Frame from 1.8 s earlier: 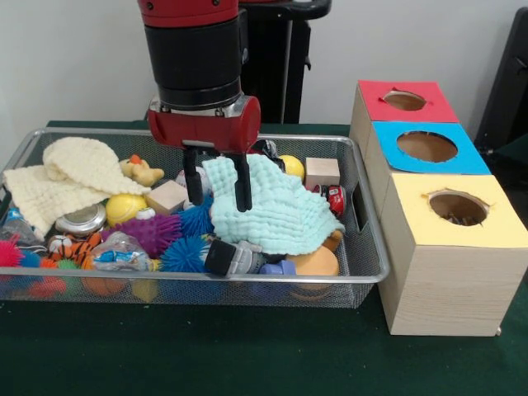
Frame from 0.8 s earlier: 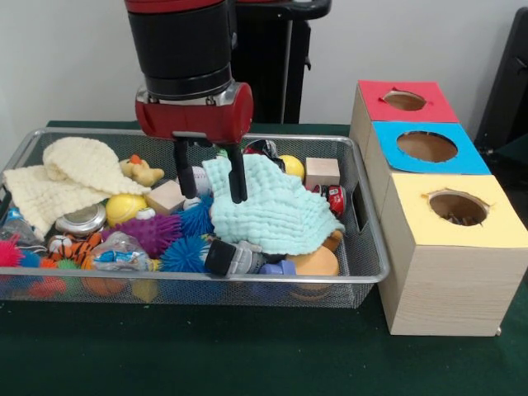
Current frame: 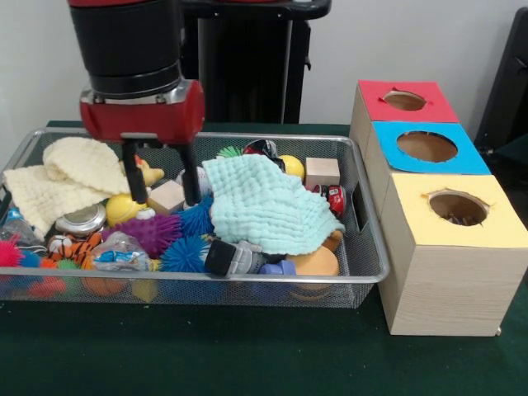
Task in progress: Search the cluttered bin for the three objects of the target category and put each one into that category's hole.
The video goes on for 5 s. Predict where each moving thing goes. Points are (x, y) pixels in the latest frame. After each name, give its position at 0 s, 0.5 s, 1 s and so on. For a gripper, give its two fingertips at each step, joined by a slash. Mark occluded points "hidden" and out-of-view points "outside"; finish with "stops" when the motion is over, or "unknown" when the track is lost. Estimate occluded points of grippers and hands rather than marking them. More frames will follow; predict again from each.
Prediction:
gripper: (183, 205)/(144, 205) (119, 216)/(83, 215) (122, 232)/(88, 231) (135, 240)/(102, 239) (148, 246)/(114, 246) (152, 247)/(118, 247) (148, 247)/(114, 248) (116, 246)/(82, 246) (94, 252)/(60, 251) (110, 260)/(75, 260) (112, 261)/(77, 261)

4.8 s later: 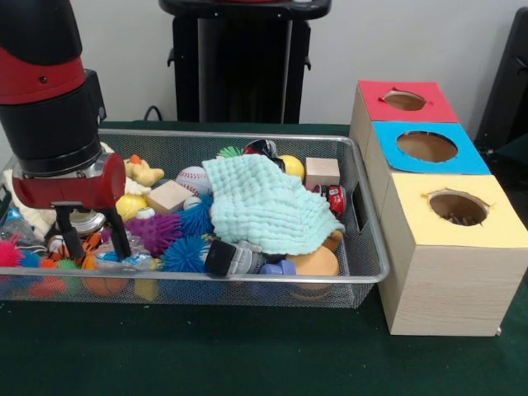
crushed clear plastic bottle with blue label: (124, 252) (124, 252) (124, 252) (125, 252) (127, 251) (126, 251) (115, 249) (102, 246) (92, 241) (96, 242) (114, 243)
gripper: (111, 260)/(76, 261) (113, 262)/(79, 262) (116, 268)/(81, 268) (140, 266)/(104, 267) (167, 250)/(133, 253) (166, 249)/(132, 251) (154, 248)/(120, 250) (122, 248)/(88, 249) (98, 249)/(65, 249) (99, 259)/(65, 260) (111, 264)/(111, 264)

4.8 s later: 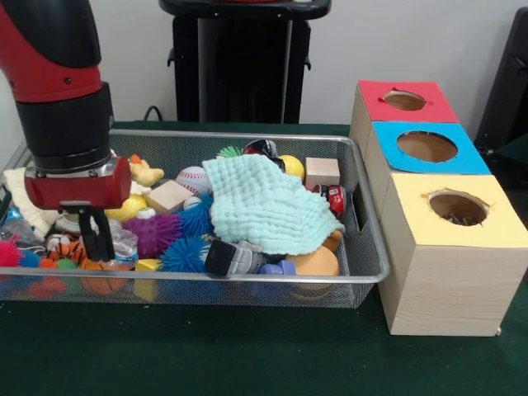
crushed clear plastic bottle with blue label: (110, 244) (119, 240) (118, 237) (115, 233) (104, 231) (88, 239) (83, 243) stops
gripper: (97, 263)/(94, 263) (125, 261)/(122, 261) (141, 259)/(107, 260) (142, 252)/(109, 254) (135, 222)/(101, 223) (139, 200)/(104, 201) (145, 198)/(111, 199) (144, 204)/(111, 206) (123, 210)/(91, 211) (102, 212)/(70, 213) (95, 236)/(64, 236)

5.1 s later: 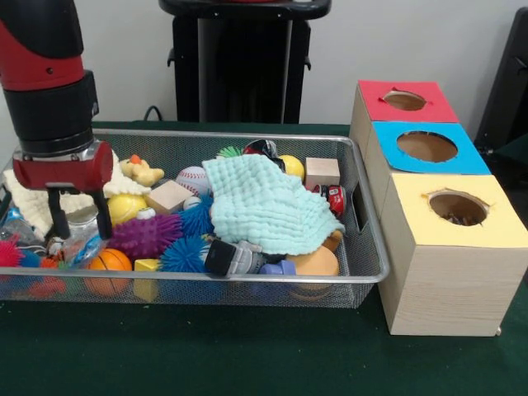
crushed clear plastic bottle with blue label: (81, 246) (76, 251) (84, 252) (86, 251) (88, 250) (92, 230) (107, 218) (131, 200) (162, 168) (201, 139) (257, 120)
small orange basketball: (108, 272) (110, 272) (116, 272) (122, 272) (124, 272) (116, 272) (111, 271) stops
gripper: (94, 243)/(62, 243) (85, 260)/(53, 259) (84, 263)/(64, 262) (69, 259)/(69, 259) (72, 257)/(71, 257) (76, 226)/(75, 226) (86, 208)/(85, 208) (108, 197)/(108, 197) (142, 158)/(142, 158) (184, 125)/(184, 125) (239, 109)/(239, 109)

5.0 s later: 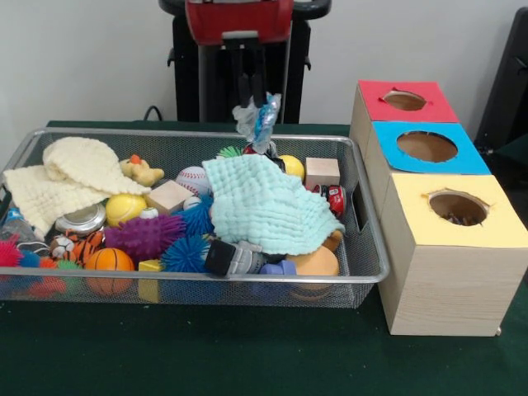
crushed clear plastic bottle with blue label: (257, 120) (291, 109) (307, 94) (335, 84) (361, 77) (379, 79) (391, 83) (409, 92) (424, 116) (433, 146) (445, 157)
gripper: (240, 109)/(239, 109) (280, 95)/(280, 95) (298, 78)/(298, 78) (324, 65)/(323, 65) (354, 58)/(354, 58) (370, 60)/(370, 60) (381, 65)/(381, 65) (403, 73)/(403, 73) (417, 86)/(417, 86) (409, 106)/(409, 106) (398, 121)/(398, 121)

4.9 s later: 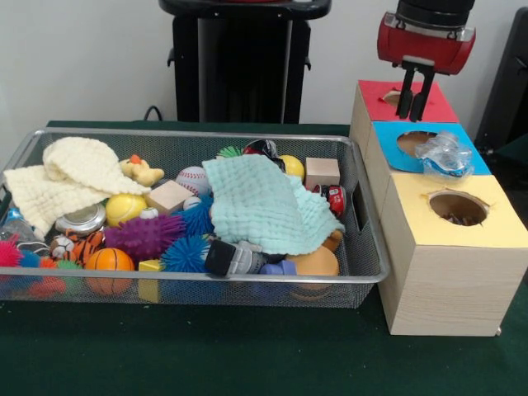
gripper: (399, 120)/(399, 120) (397, 124)/(397, 124) (410, 122)/(396, 119) (431, 124)/(396, 117) (445, 130)/(408, 123) (452, 151)/(414, 144) (444, 163)/(408, 156) (452, 167)/(418, 160) (455, 171)/(421, 164) (449, 175)/(415, 167) (424, 172)/(390, 164)

